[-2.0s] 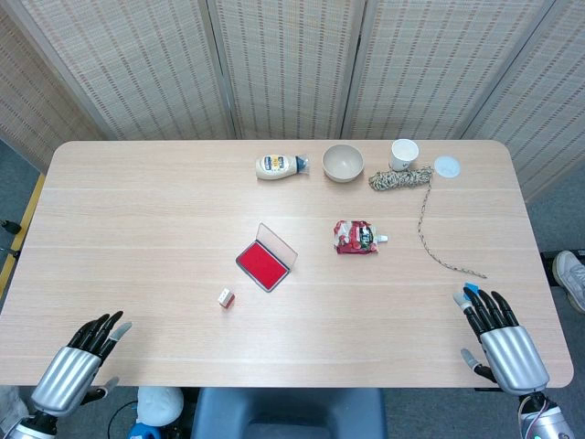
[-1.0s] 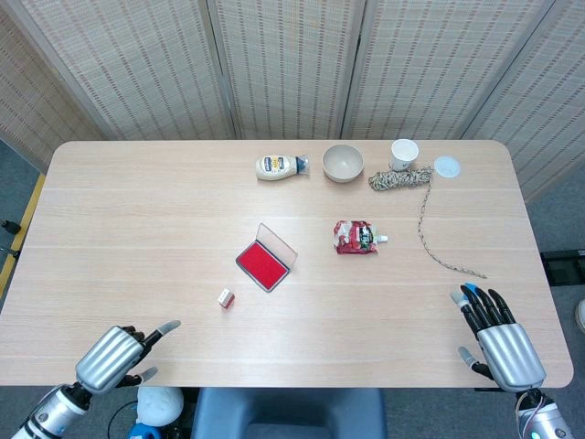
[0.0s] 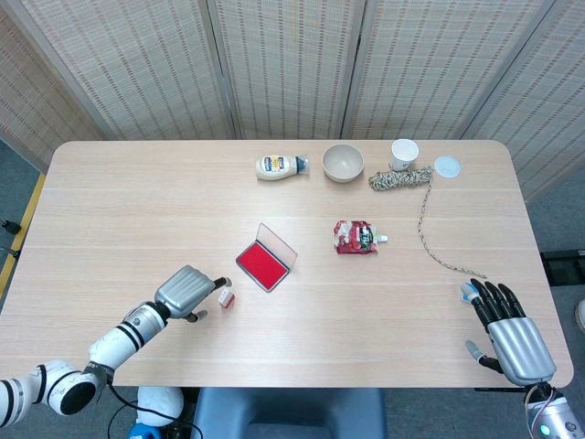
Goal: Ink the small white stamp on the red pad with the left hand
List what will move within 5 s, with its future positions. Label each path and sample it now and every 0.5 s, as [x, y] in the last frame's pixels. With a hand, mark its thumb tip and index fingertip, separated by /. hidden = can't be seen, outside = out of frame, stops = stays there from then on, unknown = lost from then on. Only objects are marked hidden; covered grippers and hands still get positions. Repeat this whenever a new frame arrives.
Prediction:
small white stamp: [227, 298] [227, 298] [227, 298] [227, 298] [226, 300] [223, 304] [223, 305] [233, 298] [252, 285] [263, 269] [265, 264]
left hand: [206, 312]/[229, 284] [215, 309]/[237, 284] [210, 305]/[229, 280] [212, 310]/[231, 286] [214, 311]/[231, 290] [214, 311]/[227, 294] [213, 312]/[226, 295] [223, 305]/[235, 288] [246, 292]/[257, 275] [257, 277]/[269, 260] [259, 271]/[270, 256]
right hand: [467, 342]/[462, 285] [473, 339]/[467, 281] [475, 338]/[471, 280] [475, 341]/[470, 281] [476, 340]/[472, 281] [475, 339]/[471, 281] [475, 338]/[472, 280] [476, 340]/[472, 281] [480, 335]/[477, 276] [490, 327]/[492, 268] [494, 324]/[499, 265]

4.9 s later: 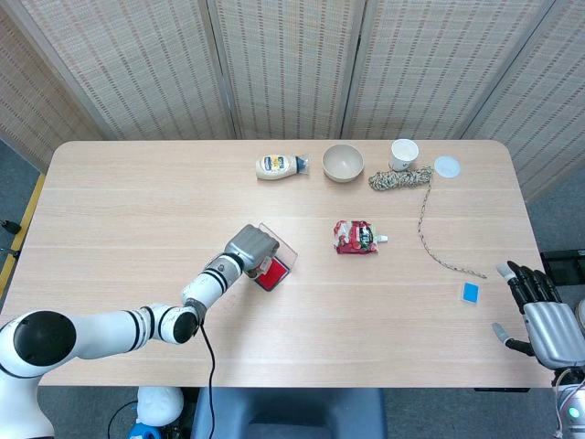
small white stamp: [265, 264] [263, 263] [262, 262] [263, 265] [264, 266] [260, 270] [237, 289] [231, 300] [234, 304] stops
left hand: [260, 272]/[271, 256] [258, 271]/[270, 255] [257, 269]/[269, 253] [258, 273]/[270, 257] [259, 273]/[270, 258] [252, 277]/[265, 262] [230, 297]/[241, 280] [223, 307]/[234, 291] [226, 311]/[237, 294] stops
right hand: [494, 324]/[498, 265] [495, 323]/[500, 264] [495, 322]/[500, 263] [496, 321]/[501, 263] [496, 321]/[502, 262] [495, 325]/[499, 265] [487, 331]/[488, 272] [485, 334]/[484, 274] [486, 334]/[486, 274] stops

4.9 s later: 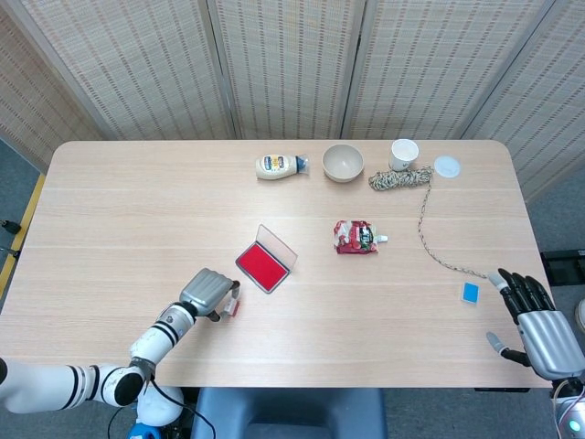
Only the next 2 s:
left hand: [225, 314]/[235, 296] [223, 320]/[238, 289] [209, 321]/[227, 275] [157, 330]/[169, 275] [111, 349]/[112, 294]

